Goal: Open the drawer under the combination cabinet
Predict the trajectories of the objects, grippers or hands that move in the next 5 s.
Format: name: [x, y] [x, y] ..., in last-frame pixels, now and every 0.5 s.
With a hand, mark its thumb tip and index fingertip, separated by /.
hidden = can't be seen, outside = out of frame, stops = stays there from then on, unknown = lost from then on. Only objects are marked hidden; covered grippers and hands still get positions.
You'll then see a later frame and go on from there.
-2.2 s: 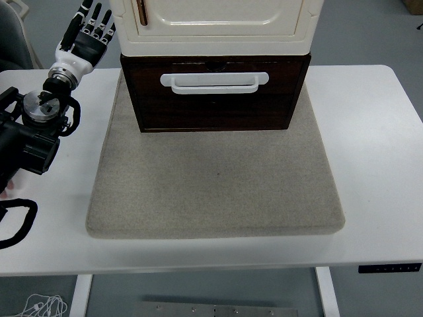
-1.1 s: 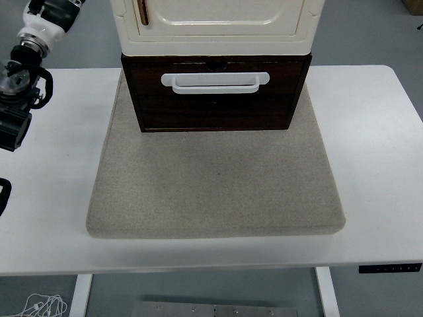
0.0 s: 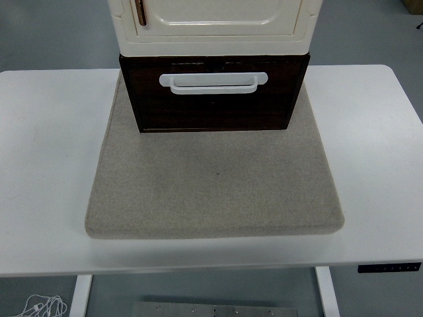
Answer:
dark wooden drawer with white handle: [215, 79] [215, 79] [215, 79] [215, 79] [215, 79] [215, 79] [215, 79] [215, 79] [216, 80] [217, 83] [216, 88]
black and white robot hand: outside outside outside [231, 135]/[264, 82] [218, 118]/[242, 70] [212, 121]/[234, 73] [207, 122]/[229, 75] [205, 124]/[227, 78] [204, 127]/[229, 83] [211, 136]/[238, 91] [205, 140]/[238, 99]

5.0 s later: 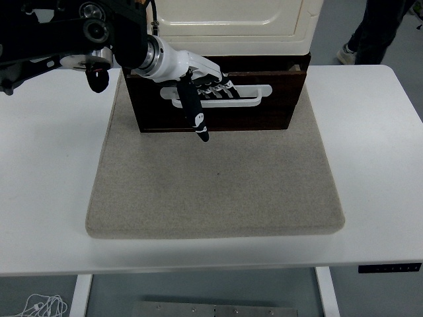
dark wooden drawer with white handle: [216, 88] [216, 92] [217, 94] [218, 97] [220, 101] stops
black and white robot hand: [206, 140]/[238, 98] [203, 143]/[240, 103] [202, 146]/[242, 107] [203, 152]/[245, 112] [207, 156]/[253, 118] [251, 87]/[289, 52] [286, 33]/[316, 0] outside outside outside [40, 6]/[52, 1]

